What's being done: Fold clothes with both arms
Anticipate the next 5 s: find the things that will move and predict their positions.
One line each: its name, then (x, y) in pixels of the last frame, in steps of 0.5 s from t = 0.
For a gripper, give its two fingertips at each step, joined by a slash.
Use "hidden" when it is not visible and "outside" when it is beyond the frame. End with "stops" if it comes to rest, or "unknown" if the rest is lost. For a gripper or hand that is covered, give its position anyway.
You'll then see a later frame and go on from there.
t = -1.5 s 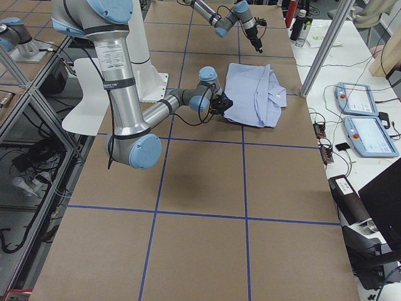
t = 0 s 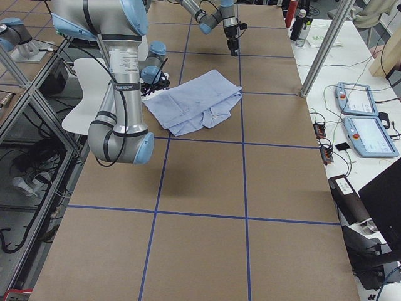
light blue shirt: (194, 103) (194, 103) (194, 103) (194, 103) (197, 101) (200, 100) (213, 96) (225, 92) stops
robot's left gripper: (229, 59)/(232, 59) (214, 65)/(218, 65) (209, 71)/(212, 72) (209, 72)/(212, 73) (211, 73)/(212, 73) (219, 71)/(219, 71) (247, 70)/(247, 70) (262, 72)/(263, 72) (265, 59)/(268, 60) (250, 47)/(253, 48) (246, 46)/(249, 47)
robot's right gripper: (158, 91)/(149, 95) (192, 90)/(178, 96) (207, 93)/(193, 99) (208, 94)/(194, 101) (208, 95)/(194, 101) (209, 95)/(195, 101) (210, 93)/(196, 100) (214, 86)/(201, 93) (216, 79)/(204, 88) (199, 76)/(191, 85) (185, 84)/(185, 93)

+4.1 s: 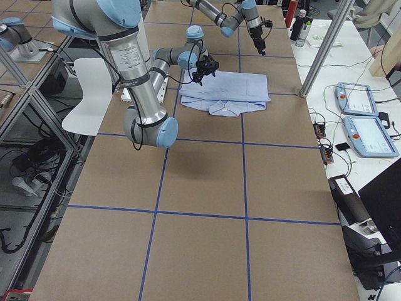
robot's left gripper: (261, 55)/(264, 56) (248, 46)/(251, 47) (246, 46)/(249, 47) stops
robot's right gripper: (214, 77)/(202, 86) (194, 77)/(188, 87) (185, 86)/(185, 94) (185, 88)/(187, 95) (185, 93)/(187, 99) (182, 98)/(185, 104) (180, 102)/(184, 108) (188, 93)/(191, 100) (195, 92)/(198, 99) (196, 94)/(199, 101) (197, 96)/(200, 102)

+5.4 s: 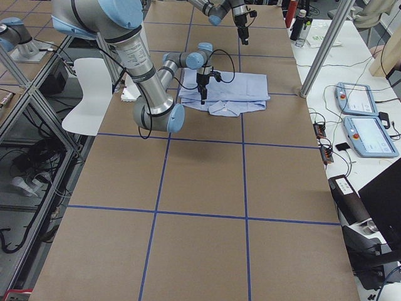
robot's right gripper: (201, 99)/(204, 106) (203, 105)/(206, 112) (201, 104)/(203, 111) (199, 96)/(194, 104) (198, 91)/(188, 99) (196, 94)/(185, 100) (191, 96)/(179, 102) (189, 98)/(179, 103) (191, 99)/(182, 104) (190, 100)/(182, 104) (185, 102)/(184, 102)

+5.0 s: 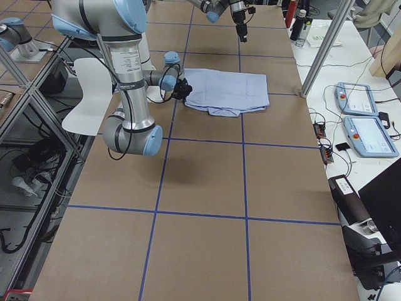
robot's left gripper: (242, 43)/(245, 43) (242, 42)/(245, 42) (224, 50)/(228, 49) (199, 64)/(203, 64) (190, 70)/(193, 71) (186, 73)/(189, 74) (185, 75)/(186, 75) (184, 75)/(184, 75) (180, 65)/(180, 65) (194, 56)/(194, 56) (215, 57)/(215, 57)
robot's right gripper: (186, 102)/(184, 102) (185, 100)/(185, 100) (185, 100)/(185, 100) (184, 101)/(184, 101) (184, 101)/(184, 101) (184, 101)/(184, 101) (184, 101)/(184, 101) (184, 100)/(184, 100) (186, 92)/(186, 93) (203, 86)/(203, 86) (227, 83)/(227, 83)

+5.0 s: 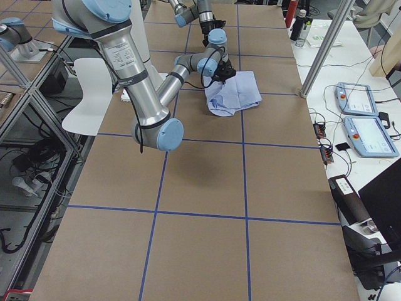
light blue shirt: (232, 91) (237, 91) (242, 91) (247, 91) stops
robot's left gripper: (213, 57)/(213, 57) (231, 58)/(231, 58) (244, 59)/(244, 59) (252, 63)/(252, 63) (265, 62)/(268, 63) (266, 52)/(272, 52) (258, 39)/(260, 40) (252, 26)/(251, 28) (245, 10)/(241, 13) (241, 2)/(237, 5) outside/(235, 3)
robot's right gripper: (225, 83)/(225, 83) (244, 81)/(243, 81) (254, 83)/(254, 83) (261, 87)/(261, 87) (276, 85)/(269, 89) (285, 80)/(272, 87) (280, 95)/(269, 104) (268, 117)/(261, 130) (248, 146)/(246, 163) (232, 172)/(233, 192) (219, 183)/(221, 204)

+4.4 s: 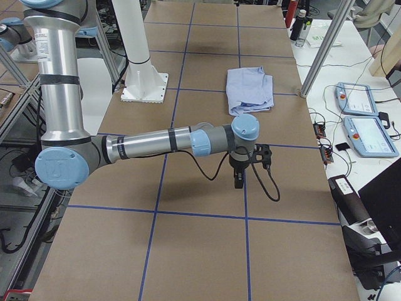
robot's left gripper: (241, 3)/(237, 7) outside/(236, 4) outside/(233, 3) outside/(230, 0) outside/(229, 1) outside outside/(228, 0) outside/(228, 1) outside/(227, 0) stops
robot's right gripper: (234, 169)/(236, 188) (222, 182)/(224, 202) (215, 186)/(216, 207) (215, 187)/(215, 208) (215, 187)/(215, 208) (214, 187)/(214, 208) (215, 186)/(216, 207) stops

